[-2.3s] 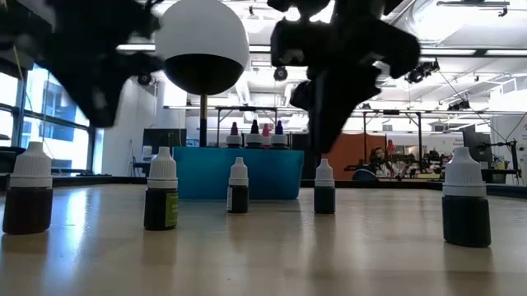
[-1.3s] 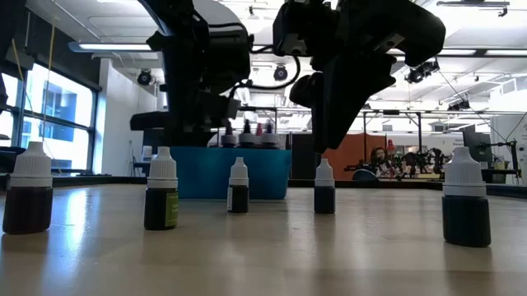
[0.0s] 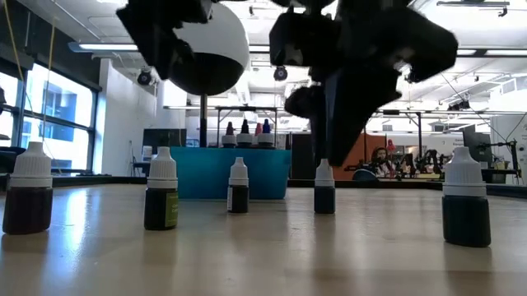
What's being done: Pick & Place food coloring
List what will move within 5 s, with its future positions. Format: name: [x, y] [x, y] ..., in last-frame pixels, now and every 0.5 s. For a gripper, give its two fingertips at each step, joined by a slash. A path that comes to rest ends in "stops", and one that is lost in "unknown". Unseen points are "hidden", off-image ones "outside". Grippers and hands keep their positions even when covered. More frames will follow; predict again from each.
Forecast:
blue plastic bin: [227, 173] [227, 173] [227, 173] [229, 173] [230, 173] [233, 173] [234, 173] [234, 173] stops
dark blue white-capped bottle: [324, 187] [325, 188] [302, 134] hidden hidden hidden hidden hidden hidden hidden hidden
black bottle with barcode: [238, 186] [238, 186] [238, 186] [238, 186] [238, 186] [238, 186] [238, 186] [241, 186] [250, 186] [259, 184] hidden
robot's left gripper: [163, 80]/[151, 68] [130, 121]/[119, 113] [126, 124]/[115, 117] [129, 123]/[118, 116] [132, 123]/[122, 117] stops
robot's right gripper: [331, 167]/[317, 169] [329, 218]/[316, 218] [294, 143]/[291, 147] [243, 113]/[243, 114] [267, 165]/[266, 165] [266, 147]/[262, 148] [245, 107]/[233, 112] [239, 174]/[222, 176] [257, 196]/[241, 196] [253, 205]/[241, 207] [239, 129]/[235, 130]

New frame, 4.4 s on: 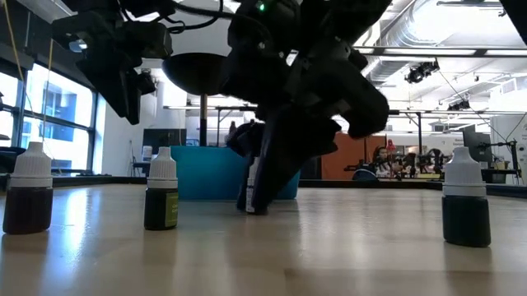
black bottle with barcode: [257, 187] [263, 178] hidden hidden hidden hidden hidden hidden hidden hidden hidden
robot's left gripper: [136, 122]/[126, 115] [136, 122]/[126, 115] [136, 122]/[126, 116] [136, 122]/[126, 115] [138, 121]/[128, 115] [150, 116]/[141, 109] [150, 116]/[141, 109] [153, 115]/[144, 108] [153, 115]/[144, 108] [147, 117]/[138, 111] [147, 117]/[138, 111]
robot's right gripper: [253, 204]/[239, 206] [248, 151]/[244, 152] [240, 151]/[239, 151] [243, 145]/[241, 144] [381, 95]/[368, 105] [486, 147]/[448, 158] [492, 209]/[452, 208] [460, 210]/[446, 210] [277, 103]/[275, 104] [275, 155]/[272, 156] [314, 112]/[308, 117]

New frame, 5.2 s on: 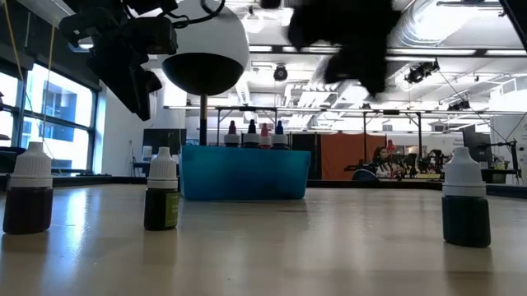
robot's left gripper: [147, 117]/[138, 110] [147, 117]/[138, 110] [165, 108]/[157, 101] [173, 103]/[166, 95] [173, 104]/[165, 96] [173, 104]/[165, 96] [173, 104]/[165, 96] [170, 105]/[162, 97] [165, 107]/[156, 99] [123, 61]/[98, 40] [105, 56]/[68, 24]
robot's right gripper: [395, 95]/[385, 105] [525, 136]/[503, 138] outside outside/[517, 184] outside outside [330, 74]/[329, 78] [280, 158]/[279, 157] [279, 149]/[275, 147] [319, 124]/[310, 130] [317, 156]/[310, 159]

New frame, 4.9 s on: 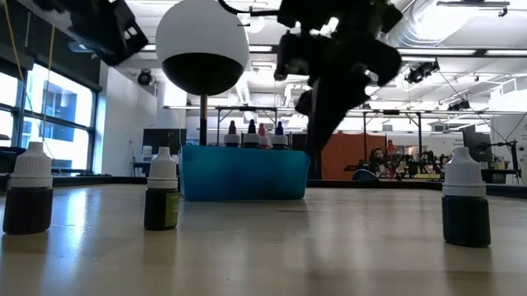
dark red white-capped bottle: [30, 190] [30, 190] [30, 190] [39, 189] [94, 156] [190, 121] [225, 144] hidden hidden hidden hidden
robot's left gripper: [116, 47]/[88, 17] [84, 149]/[29, 129] [60, 204]/outside [76, 192]/[21, 188] [89, 177]/[68, 175] [224, 88]/[218, 88] [229, 151]/[227, 152] [231, 174]/[228, 175] [230, 175]/[228, 176] [230, 174]/[225, 177] [222, 86]/[215, 75]
robot's right gripper: [313, 151]/[307, 154] [317, 153]/[309, 156] [313, 151]/[306, 154] [309, 149]/[302, 152] [314, 143]/[310, 148] [369, 101]/[366, 109] [401, 93]/[393, 99] [374, 76]/[368, 83] [350, 86]/[345, 91] [356, 85]/[350, 91] [359, 74]/[348, 82]

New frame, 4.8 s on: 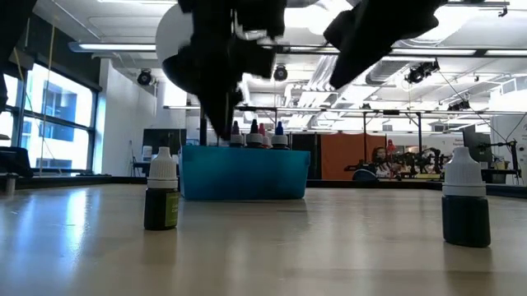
dark teal white-capped bottle: [465, 199] [465, 199] [465, 199] [452, 196] [333, 109] hidden hidden hidden hidden hidden hidden
robot's left gripper: [224, 141]/[219, 138] [189, 4]/outside outside outside outside outside outside outside outside [188, 75]/[153, 63] [175, 194]/[130, 192]
robot's right gripper: [341, 79]/[333, 83] [415, 92]/[383, 105] [515, 210]/[434, 204] [460, 231]/[415, 225] [306, 103]/[297, 105] [234, 131]/[235, 129] [238, 158]/[239, 155] [233, 120]/[233, 118] outside/[356, 9] [472, 66]/[439, 88] [454, 64]/[424, 85]

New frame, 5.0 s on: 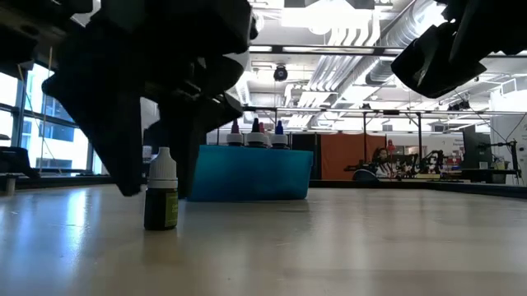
bottle with green label: [161, 190] [161, 190] [189, 137] hidden hidden hidden hidden hidden hidden hidden hidden
robot's left gripper: [175, 194]/[130, 192] [183, 206]/[143, 207] [196, 152]/[183, 155] [231, 128]/[225, 128] [239, 137]/[235, 135] [221, 107]/[212, 101] [183, 15]/outside [157, 113]/[135, 104] [154, 115]/[134, 104] stops
robot's right gripper: [454, 64]/[424, 85] [454, 64]/[424, 85] [453, 63]/[423, 85] [450, 65]/[422, 86] [451, 66]/[423, 87] [424, 72]/[403, 89] outside/[505, 97] outside outside outside outside

